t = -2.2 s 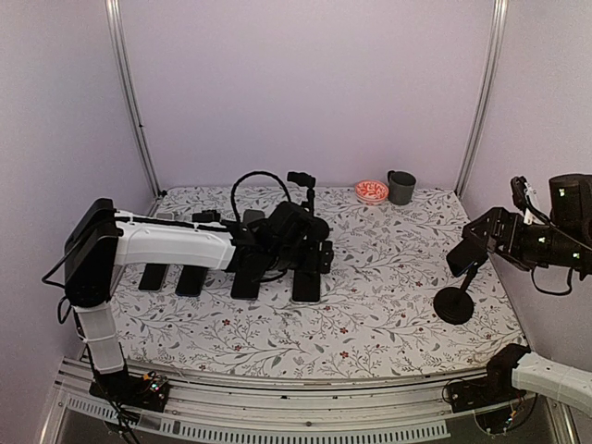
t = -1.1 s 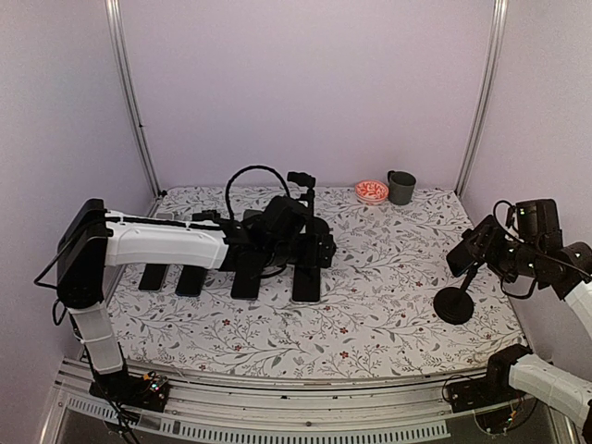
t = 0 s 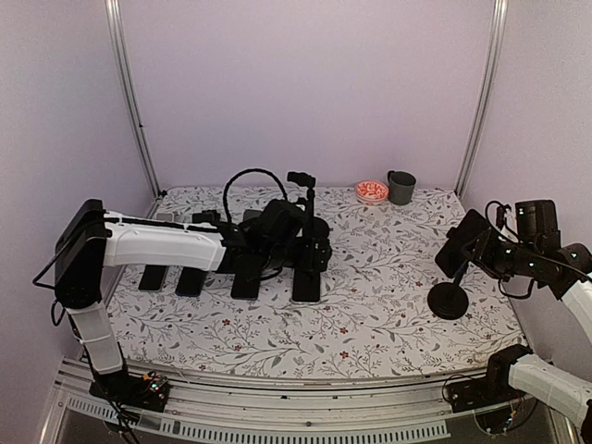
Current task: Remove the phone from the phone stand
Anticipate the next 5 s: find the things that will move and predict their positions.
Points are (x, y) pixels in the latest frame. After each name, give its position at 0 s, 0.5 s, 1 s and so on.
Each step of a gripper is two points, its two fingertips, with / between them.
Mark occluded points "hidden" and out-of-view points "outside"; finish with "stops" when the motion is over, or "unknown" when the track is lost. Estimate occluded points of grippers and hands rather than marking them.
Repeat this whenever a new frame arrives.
black phone with blue edge: (461, 243) (443, 236) (425, 226) (407, 229) (398, 228) (396, 228) stops
black round-base phone stand: (452, 278) (433, 275) (412, 264) (397, 268) (389, 268) stops
robot's left gripper: (294, 247)/(330, 252) (300, 236)/(335, 245) (341, 238)/(373, 255) (368, 241)/(399, 258) (375, 248)/(404, 265) (375, 245)/(403, 259) (376, 248)/(398, 260) stops
robot's right gripper: (462, 248)/(471, 255) (449, 238)/(456, 243) (430, 227)/(436, 231) (412, 231)/(418, 235) (402, 232)/(408, 235) (400, 232)/(406, 235) (406, 219)/(419, 227) (406, 236)/(414, 240) (404, 240)/(409, 243) stops

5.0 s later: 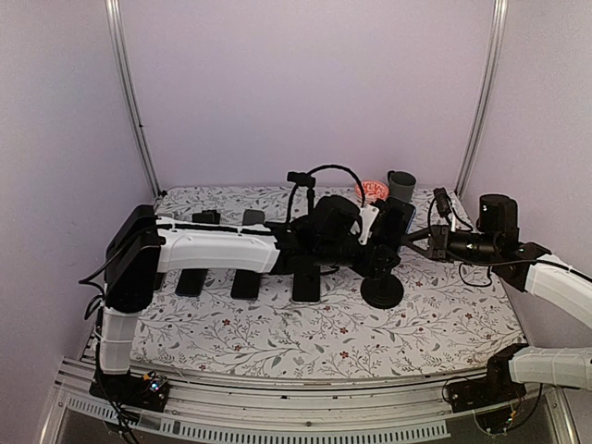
black phone with blue edge: (393, 230) (389, 231) (389, 233) (405, 237) (356, 197) (331, 199) (325, 200) (324, 202) (331, 207) (345, 215) (347, 214)
black round-base phone stand: (386, 266) (385, 267) (386, 268) (386, 268) (389, 257) (382, 230) (377, 214) stops
robot's left gripper: (373, 248)/(395, 259) (371, 252)/(392, 261) (376, 253)/(393, 264) (404, 262)/(413, 277) (352, 219)/(369, 229) (322, 224)/(343, 232) (316, 225)/(337, 233) (314, 226)/(336, 234) (320, 232)/(344, 238) (336, 240)/(360, 246) (340, 239)/(364, 244)
robot's right gripper: (404, 240)/(407, 242) (404, 241)/(407, 243) (405, 243)/(408, 244) (407, 240)/(411, 241) (406, 226)/(411, 229) (394, 196)/(398, 199) (386, 181)/(391, 183) (382, 168)/(399, 178) (390, 186)/(402, 191) (370, 225)/(376, 227) (362, 228)/(367, 230)

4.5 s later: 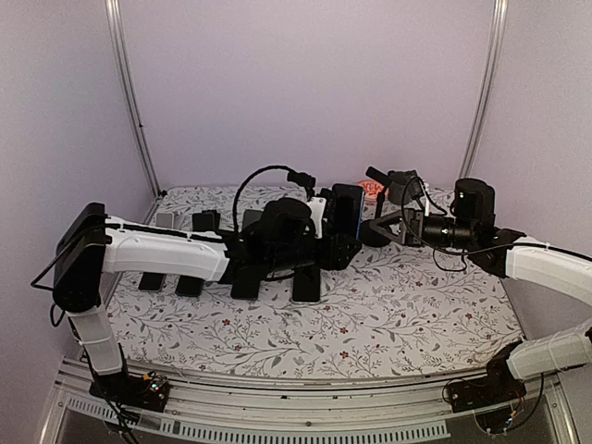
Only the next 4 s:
black phone with blue edge: (345, 215) (347, 214) (349, 214) (352, 219) (376, 244) (376, 279) (379, 279) stops
robot's left gripper: (335, 240)/(359, 245) (340, 239)/(364, 244) (340, 240)/(365, 245) (336, 243)/(368, 250) (315, 251)/(344, 260) (302, 249)/(332, 257) (291, 249)/(319, 257) (283, 249)/(311, 255) (262, 247)/(292, 249)
robot's right gripper: (371, 225)/(378, 227) (362, 229)/(367, 230) (357, 229)/(360, 230) (361, 231)/(362, 231) (387, 247)/(388, 248) (386, 281)/(388, 282) (392, 277)/(394, 279) (390, 272)/(397, 280) (396, 247)/(413, 259)

